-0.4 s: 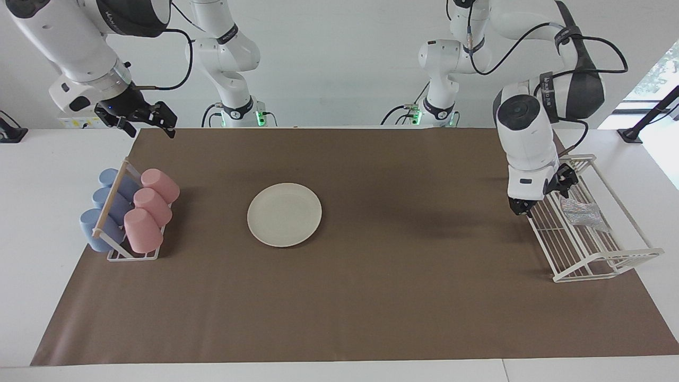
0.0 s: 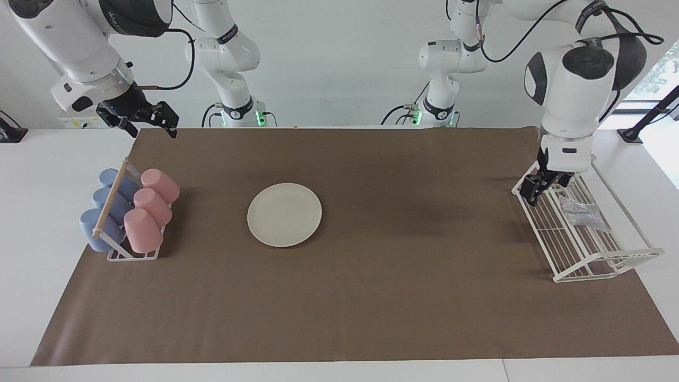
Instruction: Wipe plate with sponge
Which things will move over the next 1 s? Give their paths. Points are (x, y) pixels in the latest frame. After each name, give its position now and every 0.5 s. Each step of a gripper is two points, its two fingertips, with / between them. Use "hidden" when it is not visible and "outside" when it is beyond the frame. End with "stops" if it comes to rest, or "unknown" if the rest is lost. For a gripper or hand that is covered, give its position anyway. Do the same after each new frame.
robot's left gripper: (533, 187)/(561, 171) (518, 144)/(549, 136) (516, 136)/(546, 130)

